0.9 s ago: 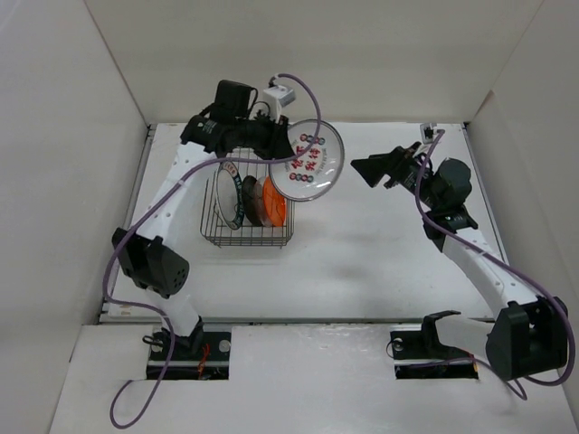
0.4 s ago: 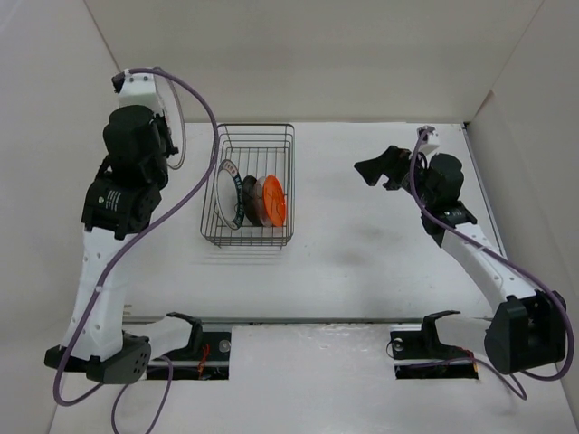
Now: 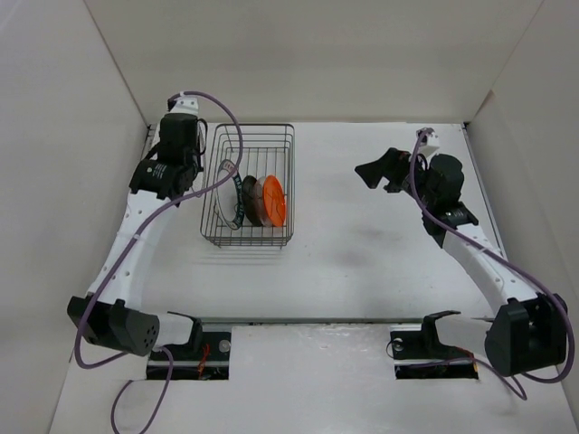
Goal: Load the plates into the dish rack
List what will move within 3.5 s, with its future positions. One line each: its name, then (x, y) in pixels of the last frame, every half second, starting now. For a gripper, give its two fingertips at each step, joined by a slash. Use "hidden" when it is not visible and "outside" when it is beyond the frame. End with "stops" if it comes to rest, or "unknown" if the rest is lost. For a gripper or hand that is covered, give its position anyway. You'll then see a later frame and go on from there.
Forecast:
white plate with red pattern: (191, 151) (202, 162) (208, 174) (212, 184) (217, 194) stops
robot's left gripper: (181, 157)/(184, 157) (187, 163)/(191, 163) (193, 173)/(197, 173) (197, 182)/(200, 182) (190, 180)/(211, 181) (143, 143)/(186, 140) (94, 118)/(146, 108) unknown
robot's right gripper: (357, 166)/(378, 167) (363, 166)/(384, 166) (364, 166)/(385, 166) (364, 166)/(386, 167) (364, 167)/(385, 168) (382, 147)/(410, 148) (449, 142)/(487, 147) unknown

